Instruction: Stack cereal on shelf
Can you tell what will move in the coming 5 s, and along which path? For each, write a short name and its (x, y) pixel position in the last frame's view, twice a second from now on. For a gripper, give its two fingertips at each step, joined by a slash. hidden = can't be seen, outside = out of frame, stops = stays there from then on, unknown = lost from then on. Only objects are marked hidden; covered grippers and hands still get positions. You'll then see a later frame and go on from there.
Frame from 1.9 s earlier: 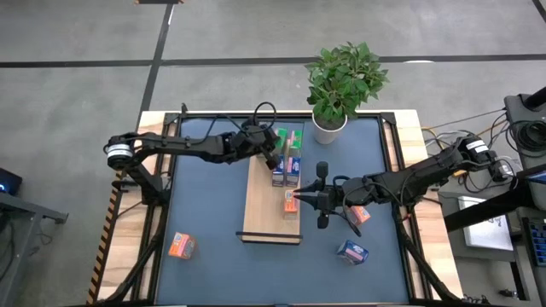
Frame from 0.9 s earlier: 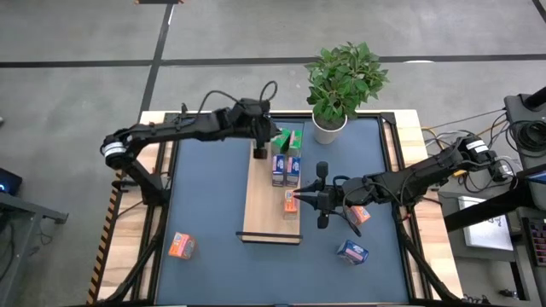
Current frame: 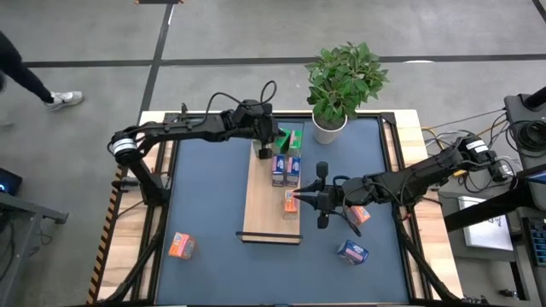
robot's left gripper: (285, 135)/(285, 135) (282, 133)/(282, 133) (281, 132)/(281, 132) (280, 132)/(280, 132) (279, 131)/(279, 131) (274, 132)/(274, 132) (267, 138)/(267, 138) (267, 138)/(267, 138) (268, 136)/(268, 136) (269, 140)/(269, 140) (270, 141)/(270, 141)

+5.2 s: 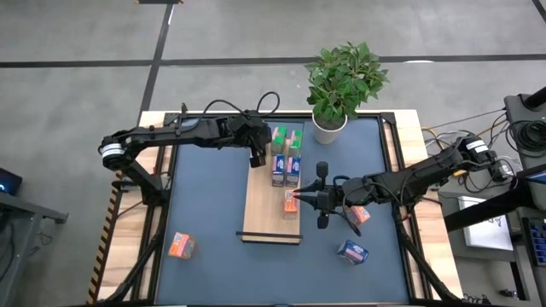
robot's left gripper: (270, 141)/(270, 141) (275, 140)/(275, 140) (272, 137)/(272, 137) (270, 138)/(270, 138) (269, 140)/(269, 140) (271, 142)/(271, 142) (271, 142)/(271, 142) (265, 167)/(265, 167) (249, 176)/(249, 176) stops
robot's right gripper: (293, 195)/(293, 192) (293, 195)/(293, 192) (293, 195)/(293, 192) (293, 195)/(293, 192) (293, 195)/(293, 192) (293, 195)/(293, 192) (293, 195)/(293, 192) (294, 190)/(294, 187) (297, 187)/(298, 184) (300, 148)/(302, 145) (295, 143)/(295, 143)

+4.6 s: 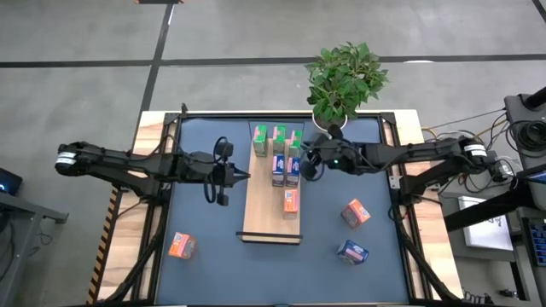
robot's right gripper: (300, 145)/(302, 143) (295, 144)/(295, 144) (296, 142)/(296, 142) (296, 141)/(296, 141) (298, 138)/(298, 138) (297, 140)/(297, 140) (294, 176)/(294, 176) (344, 201)/(344, 201) (355, 212)/(360, 208) (349, 217)/(364, 207) (353, 219)/(362, 213)

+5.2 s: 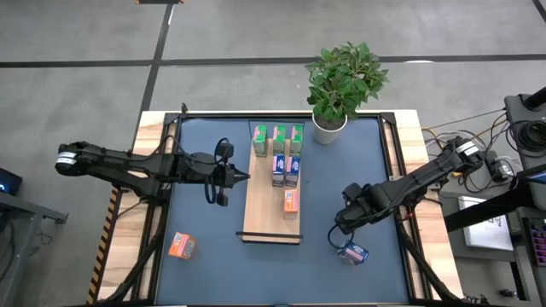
orange cereal box: hidden (336, 201) (305, 194) (278, 192) (269, 192) stops
robot's left gripper: (249, 176)/(249, 176) (249, 176)/(249, 176) (244, 173)/(244, 173) (241, 171)/(241, 171) (239, 171)/(239, 171) (239, 171)/(239, 171) (239, 171)/(239, 171) (243, 189)/(243, 189) (251, 204)/(251, 204) (257, 198)/(257, 198) (255, 196)/(255, 196)
robot's right gripper: (353, 219)/(360, 214) (344, 210)/(349, 206) (317, 196)/(321, 191) (282, 195)/(285, 188) (268, 196)/(269, 189) (267, 199)/(269, 190) (266, 200)/(268, 188) (273, 199)/(273, 192) (274, 192)/(274, 192) (276, 187)/(276, 187) (274, 196)/(274, 196)

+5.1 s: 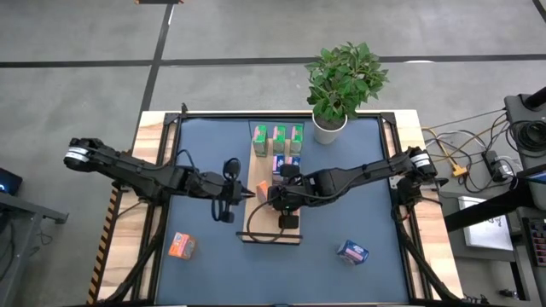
robot's left gripper: (255, 195)/(255, 195) (254, 186)/(254, 186) (253, 184)/(253, 184) (257, 180)/(257, 180) (263, 183)/(263, 183) (260, 181)/(260, 181) (256, 198)/(256, 198) (262, 191)/(262, 191) (264, 193)/(264, 193) (264, 199)/(264, 199) (262, 180)/(262, 180)
robot's right gripper: (274, 197)/(274, 197) (274, 191)/(274, 191) (274, 198)/(274, 198) (277, 197)/(277, 197) (278, 195)/(278, 195) (277, 196)/(277, 196) (276, 197)/(276, 197) (275, 197)/(275, 197) (262, 198)/(262, 197) (262, 198)/(262, 198) (264, 185)/(264, 185)

